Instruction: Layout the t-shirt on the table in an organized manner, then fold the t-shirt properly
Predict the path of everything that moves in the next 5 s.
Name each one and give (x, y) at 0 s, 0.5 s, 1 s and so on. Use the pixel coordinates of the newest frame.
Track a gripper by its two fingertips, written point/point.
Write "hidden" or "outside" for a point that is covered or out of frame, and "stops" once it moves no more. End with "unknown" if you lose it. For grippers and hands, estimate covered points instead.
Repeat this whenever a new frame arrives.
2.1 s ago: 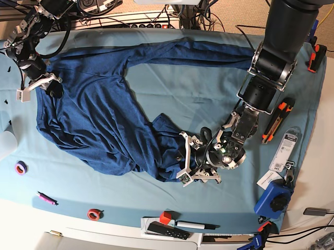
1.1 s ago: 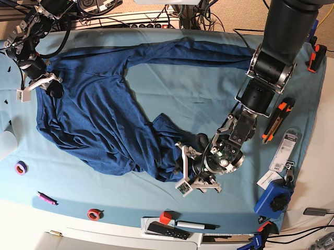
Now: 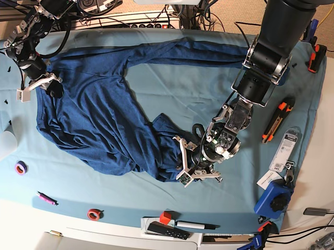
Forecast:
blue long-sleeved t-shirt: (123, 106) (123, 106) (124, 106) (127, 105) (134, 105) (142, 106) stops
robot's left gripper: (187, 179)/(179, 172) (182, 178)/(181, 178) (166, 181)/(165, 180) (206, 131)/(206, 130) (240, 122)/(239, 121) (269, 113)/(268, 112) (286, 99)/(285, 98) (287, 100)/(286, 100) (294, 108)/(279, 96) (300, 126)/(285, 115) (333, 140)/(317, 132)
robot's right gripper: (64, 93)/(59, 91) (64, 93)/(59, 91) (64, 92)/(59, 91) (64, 92)/(58, 90) (65, 88)/(60, 86) (68, 88)/(64, 86) (68, 88)/(64, 86) (68, 88)/(64, 86) (70, 91)/(64, 87) (55, 98)/(48, 97) (55, 72)/(49, 70)

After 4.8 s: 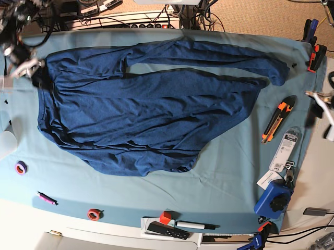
robot's left gripper: (323, 139)/(306, 131) outside/(317, 132) (331, 139)/(315, 131) (331, 139)/(315, 131) (331, 139)/(315, 131) outside/(318, 131) outside/(322, 133) stops
robot's right gripper: (54, 87)/(47, 86) (62, 61)/(58, 58) (68, 63)/(68, 59) (62, 53)/(64, 49) (58, 51)/(60, 47) (56, 43)/(57, 38) (68, 49)/(65, 44) (68, 52)/(65, 46) (75, 63)/(73, 58) (85, 66)/(83, 62) (78, 57)/(76, 53)

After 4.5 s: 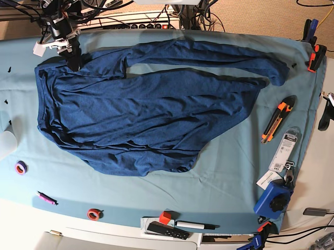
robot's left gripper: outside/(322, 133) outside/(322, 133) outside/(322, 133) outside/(322, 133) outside/(322, 132) (314, 107)/(298, 101) (299, 80)/(289, 77) (301, 89)/(289, 85) (281, 86)/(276, 85) (273, 76)/(273, 75) (303, 89)/(303, 89)
robot's right gripper: (85, 66)/(83, 62) (78, 57)/(76, 53) (58, 53)/(59, 47) (69, 65)/(69, 58) (78, 61)/(77, 60) (77, 60)/(77, 60) (77, 60)/(77, 60) (77, 60)/(77, 60) (77, 60)/(77, 60) (82, 57)/(82, 57) (68, 58)/(68, 58)

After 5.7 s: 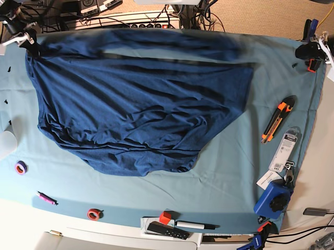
robot's left gripper: (300, 60)/(299, 60) (295, 55)/(293, 54) (264, 57)/(257, 52) (231, 54)/(223, 48) (226, 54)/(220, 49) (223, 53)/(222, 52) (221, 47)/(221, 46) (215, 52)/(215, 51) (202, 50)/(202, 48) (198, 49)/(198, 47) (198, 49)/(198, 47)
robot's right gripper: (41, 53)/(41, 53) (41, 51)/(40, 51) (41, 51)/(40, 51) (41, 51)/(41, 51) (41, 51)/(41, 51) (41, 51)/(41, 51) (39, 58)/(38, 58) (42, 48)/(41, 48) (42, 47)/(41, 47) (45, 46)/(39, 42) (54, 44)/(49, 40)

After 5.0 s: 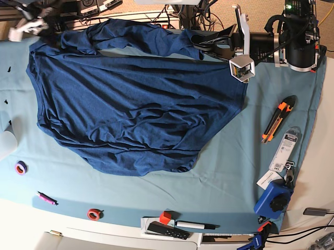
blue long-sleeved t-shirt: (133, 98) (133, 98) (133, 98) (133, 99) (133, 101) (133, 106) stops
robot's left gripper: (198, 49)/(198, 47) (198, 49)/(198, 47) (198, 49)/(198, 47) (198, 49)/(198, 47) (201, 60)/(200, 58) (206, 117)/(205, 115) (232, 150)/(230, 149) (237, 129)/(236, 128) (241, 110)/(240, 109) (239, 89)/(238, 88) (238, 90)/(237, 89)
robot's right gripper: (57, 43)/(53, 40) (75, 43)/(70, 41) (75, 41)/(75, 41) (70, 50)/(70, 50) (67, 60)/(66, 60) (67, 60)/(66, 60) (60, 70)/(59, 70) (64, 64)/(63, 64) (67, 71)/(66, 71) (65, 79)/(59, 77) (61, 80)/(56, 80)

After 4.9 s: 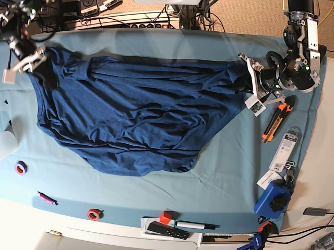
robot's right gripper: (60, 88)/(55, 88) (67, 61)/(66, 61) (110, 45)/(110, 45) (110, 40)/(101, 44) (105, 39)/(95, 44) (99, 42)/(98, 42) (101, 46)/(93, 49) (107, 55)/(98, 58) (111, 53)/(110, 53) (106, 57)/(106, 58) (87, 76)/(87, 76)

